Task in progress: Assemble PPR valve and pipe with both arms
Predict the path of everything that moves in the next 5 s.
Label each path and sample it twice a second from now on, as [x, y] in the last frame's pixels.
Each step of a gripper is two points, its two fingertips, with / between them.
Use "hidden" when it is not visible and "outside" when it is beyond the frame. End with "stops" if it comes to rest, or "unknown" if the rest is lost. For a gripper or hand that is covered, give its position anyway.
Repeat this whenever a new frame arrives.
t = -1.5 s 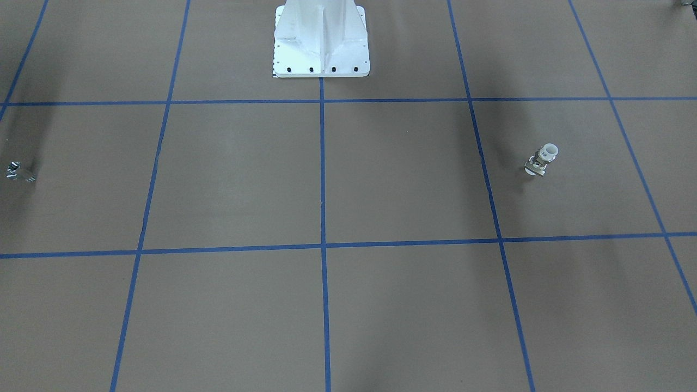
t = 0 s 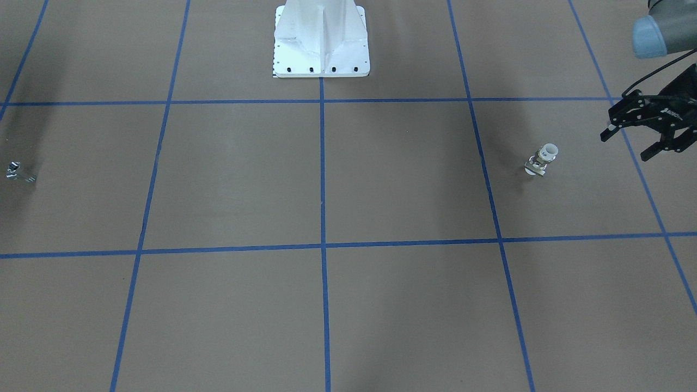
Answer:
white PPR valve: [541, 160] [541, 160] [541, 160] [541, 160] [541, 160] [540, 160] [530, 161] [499, 162] [422, 163] [345, 163] [332, 175]
robot's left gripper: [640, 158]/[602, 140] [587, 160]/[550, 148] [571, 161]/[533, 151] [565, 160]/[529, 151] [559, 160]/[529, 152] [555, 161]/[528, 153] [543, 161]/[526, 156] [519, 166]/[500, 161] [444, 160]/[425, 160] [358, 159]/[339, 162] [319, 176]/[301, 180]

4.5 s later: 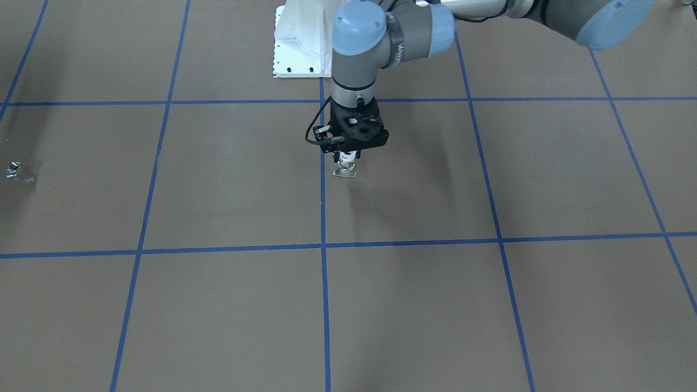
white PPR valve: [345, 163] [332, 175] [319, 187] stops
robot's left gripper: [359, 159]/[340, 162] [319, 175]/[301, 179] [324, 183]/[305, 186] [333, 188]/[314, 191] [331, 188]/[312, 191] [331, 187]/[311, 190] [339, 182]/[300, 186] [364, 174]/[322, 175] [463, 164]/[417, 158] [614, 150]/[563, 137] outside

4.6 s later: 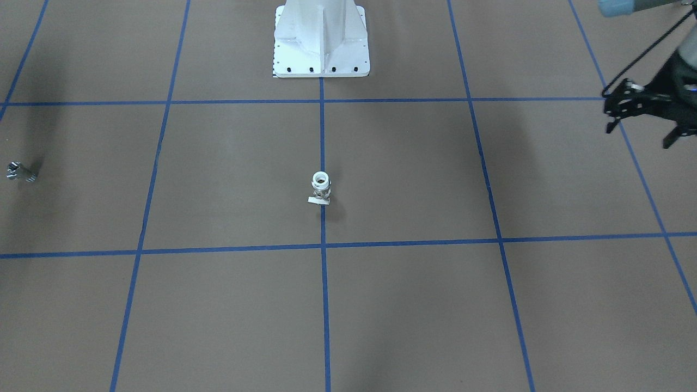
small metal pipe fitting: [19, 172] [19, 172] [19, 172] [19, 172] [19, 172] [19, 172] [20, 172] [23, 172] [27, 172] [45, 176] [77, 179]
robot's left gripper: [661, 145]/[609, 131] outside outside outside outside outside outside outside outside outside outside
robot's right gripper: outside outside [8, 147]/outside [26, 160]/outside [33, 164]/outside [34, 173]/[5, 175] [35, 175]/[7, 176] [31, 174]/[12, 175] [30, 173]/[17, 174] [42, 176]/[30, 178] [74, 183]/[60, 184]

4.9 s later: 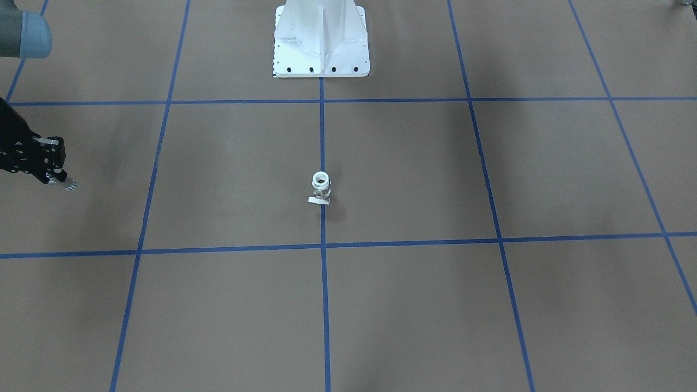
small metal pipe fitting: [62, 181] [153, 173] [232, 168] [283, 169] [309, 167] [318, 165] stops
robot's right gripper: [67, 182]/[53, 184] [155, 178]/[142, 178] [250, 169]/[237, 166] [299, 171]/[287, 167] [316, 171]/[305, 165] [325, 171]/[314, 165] stops

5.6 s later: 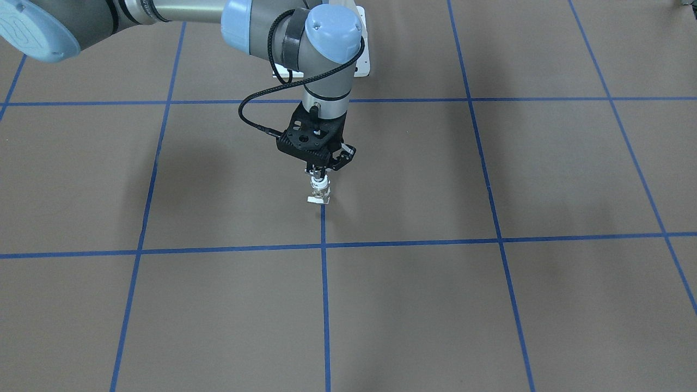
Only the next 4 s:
robot's right gripper: [325, 178]/[311, 173] [337, 180]/[301, 167] [324, 195]/[279, 181] [226, 238]/[170, 226] [24, 251]/outside outside outside outside outside

